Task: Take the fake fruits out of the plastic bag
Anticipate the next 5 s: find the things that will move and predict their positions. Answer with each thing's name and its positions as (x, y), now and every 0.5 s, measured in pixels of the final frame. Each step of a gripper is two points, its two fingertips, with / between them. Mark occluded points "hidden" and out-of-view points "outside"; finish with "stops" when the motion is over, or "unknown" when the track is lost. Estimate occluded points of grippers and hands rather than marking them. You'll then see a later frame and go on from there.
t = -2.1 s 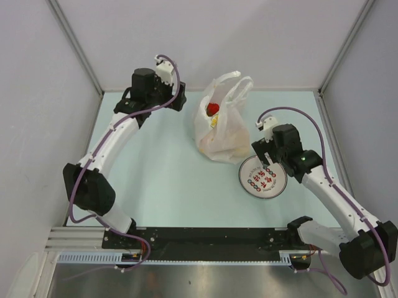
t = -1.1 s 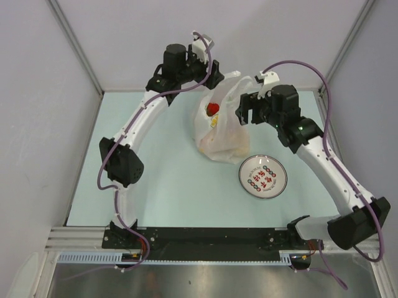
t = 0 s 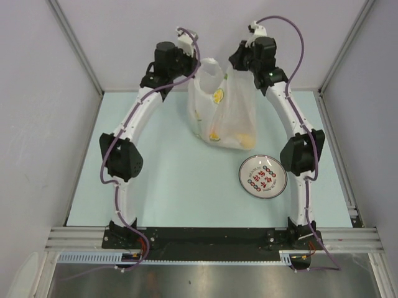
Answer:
white plastic bag: (223, 106) (202, 83) (203, 126) (200, 126) (197, 126) (196, 124) (195, 122) (194, 121) (196, 125) (195, 122) (195, 121)
toy pineapple: hidden (193, 68) (196, 131) (196, 132) (193, 133) (191, 132) (189, 129) (188, 126) (201, 117) (234, 95) (265, 135)
red bell pepper: hidden (201, 74) hidden (193, 118) (192, 118) (193, 117) (191, 115) (188, 113) hidden (192, 113) (192, 113)
yellow-green mango: hidden (184, 66) hidden hidden hidden hidden hidden hidden (177, 113) stops
green toy fruit: hidden hidden hidden hidden (176, 138) (173, 134) hidden hidden (172, 130) hidden hidden
robot's left gripper: (200, 64)/(200, 64) (185, 59)/(185, 59) (181, 147)/(181, 147) (174, 141)/(174, 141) (165, 136)/(165, 136) (162, 139)/(162, 139) (156, 138)/(156, 138) (157, 137)/(157, 137) (158, 131)/(158, 131) (165, 133)/(165, 133) (165, 131)/(165, 131)
robot's right gripper: (231, 58)/(231, 58) (243, 69)/(243, 69) (237, 133)/(252, 126) (204, 116)/(211, 108) (198, 151)/(201, 148) (193, 134)/(205, 120) (183, 135)/(191, 118) (192, 125)/(197, 116) (200, 119)/(207, 109) (246, 93)/(258, 85) (263, 148)/(274, 142)

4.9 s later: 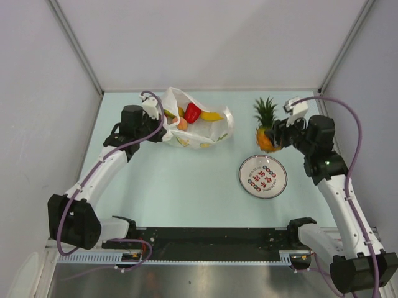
toy pineapple: (267, 129) (260, 150) (255, 152) (252, 149) (248, 150) (246, 152) (247, 156) (253, 159) (257, 156) (263, 161) (268, 155)
robot's left gripper: (166, 131)/(166, 131) (163, 131)/(163, 131) (159, 134)/(159, 134) (159, 133)/(159, 133) (160, 134)/(160, 134) (160, 133)/(160, 133) (159, 135)/(159, 135) (160, 138)/(160, 138) (158, 142)/(158, 142) (155, 139)/(155, 139) (155, 139)/(155, 139)
robot's right gripper: (267, 130)/(279, 125) (258, 153)/(268, 147) (257, 155)/(267, 149) (262, 168)/(279, 158) (262, 153)/(281, 142) (241, 149)/(257, 141) (245, 156)/(252, 151) (255, 161)/(262, 151) (258, 162)/(269, 153) (260, 169)/(274, 158) (265, 169)/(282, 155)

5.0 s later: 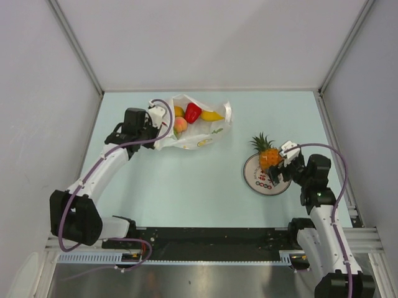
toy pineapple: (268, 155) (270, 156) (271, 158) (273, 156) (271, 156) (262, 161) (259, 163) (259, 166) (258, 169) (262, 161) (262, 159)
robot's left gripper: (155, 139)/(155, 139) (159, 134)/(159, 134) (156, 137)/(156, 137) (157, 136)/(157, 136) (159, 136)/(159, 136) (157, 137)/(157, 137) (158, 134)/(158, 134) (157, 135)/(157, 135) (155, 134)/(155, 134) (155, 131)/(155, 131) (156, 128)/(159, 130)
robot's right gripper: (265, 169)/(282, 155) (255, 144)/(269, 134) (252, 146)/(265, 136) (257, 134)/(257, 134) (262, 133)/(262, 133) (249, 154)/(249, 154) (254, 147)/(254, 147) (255, 147)/(255, 147) (249, 155)/(249, 155) (251, 163)/(264, 150) (248, 149)/(262, 131)

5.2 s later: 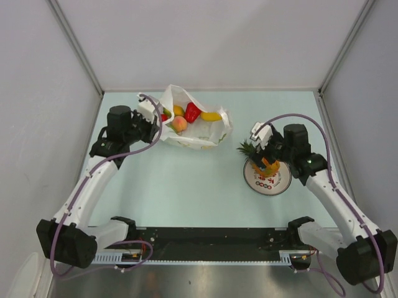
robot's left gripper: (157, 127)/(159, 128) (153, 131)/(155, 132) (154, 133)/(156, 134) (155, 133)/(157, 134) (156, 132)/(158, 133) (159, 132)/(160, 133) (158, 137)/(158, 137) (155, 137)/(155, 137) (153, 135)/(153, 135) (154, 133)/(154, 133) (159, 136)/(159, 136)
robot's right gripper: (249, 159)/(261, 140) (249, 172)/(258, 154) (246, 165)/(258, 151) (241, 169)/(250, 154) (239, 154)/(240, 151) (248, 145)/(251, 142) (250, 147)/(253, 145) (255, 151)/(258, 148) (250, 155)/(268, 142) (255, 153)/(275, 137) (222, 135)/(227, 127)

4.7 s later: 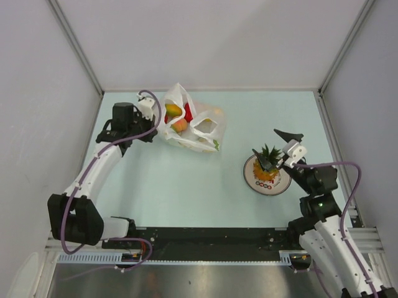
white plastic bag: (190, 120) (190, 120) (189, 118) (189, 130) (190, 144) (189, 162) (188, 160) (189, 159) (190, 156) stops
toy peach: (179, 124) (179, 124) (180, 125) (180, 132) (180, 141) (180, 157) (180, 155) (184, 155) (196, 141) (273, 135) (297, 156)
red bell pepper: (190, 112) (190, 112) (190, 112) (191, 121) (192, 127) hidden hidden hidden (184, 142) stops
yellow-green mango: (173, 110) (173, 110) (171, 110) (174, 120) (177, 128) hidden hidden hidden (173, 150) stops
yellow toy fruit: (211, 115) (211, 115) (210, 115) (210, 120) (210, 126) (208, 135) hidden (207, 133) hidden (206, 133) (206, 133)
green toy fruit: (173, 129) (173, 129) (174, 130) (172, 138) (171, 150) (173, 168) (175, 166) (175, 164) stops
small red toy fruit: (167, 119) (167, 119) hidden hidden (159, 136) hidden hidden hidden hidden hidden (168, 153)
robot's left gripper: (157, 132)/(157, 132) (158, 135)/(158, 135) (163, 117)/(176, 124) (179, 125)/(179, 125) (166, 155)/(166, 155) (166, 163)/(166, 163) (164, 159)/(164, 159) (164, 156)/(164, 156) (164, 151)/(164, 151) (165, 146)/(165, 146) (163, 142)/(163, 142)
robot's right gripper: (252, 148)/(272, 130) (194, 140)/(194, 140) (193, 127)/(198, 123) (196, 132)/(202, 126) (199, 162)/(204, 154) (181, 167)/(186, 158) (173, 150)/(186, 137) (173, 153)/(179, 146) (174, 139)/(179, 130) (281, 107)/(292, 105) (289, 152)/(298, 153)

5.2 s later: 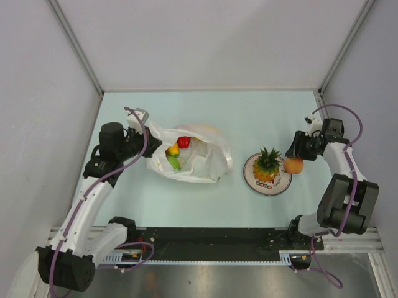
white plastic bag: (190, 155) (190, 155) (190, 155) (191, 155) (190, 154) (187, 153) (188, 149) (189, 145) (192, 144) (193, 141) (192, 140)
toy peach: (294, 165) (284, 164) (282, 164) (282, 164) hidden hidden hidden hidden (282, 164) hidden (282, 164)
red bell pepper: (184, 142) (184, 142) (184, 142) (184, 142) (184, 141) (183, 139) (186, 137) (190, 136) (197, 146) (223, 162) (257, 188)
green toy fruit: (174, 163) (174, 162) (173, 162) (173, 162) (173, 162) (177, 161) (179, 159) (181, 157) stops
robot's left gripper: (161, 142)/(161, 142) (160, 141)/(160, 141) (161, 140)/(161, 140) (161, 142)/(161, 142) (162, 142)/(162, 142) (166, 146)/(166, 146) (167, 150)/(167, 150) (165, 148)/(165, 148) (165, 141)/(165, 141) (164, 138)/(164, 138) (164, 137)/(164, 137)
robot's right gripper: (286, 155)/(295, 156) (275, 155)/(283, 156) (273, 152)/(290, 157) (251, 113)/(267, 107) (189, 152)/(196, 146) (176, 134)/(191, 129) (172, 136)/(188, 130) (182, 137)/(194, 132) (185, 142)/(196, 136) (215, 161)/(220, 141) (256, 202)/(257, 182)

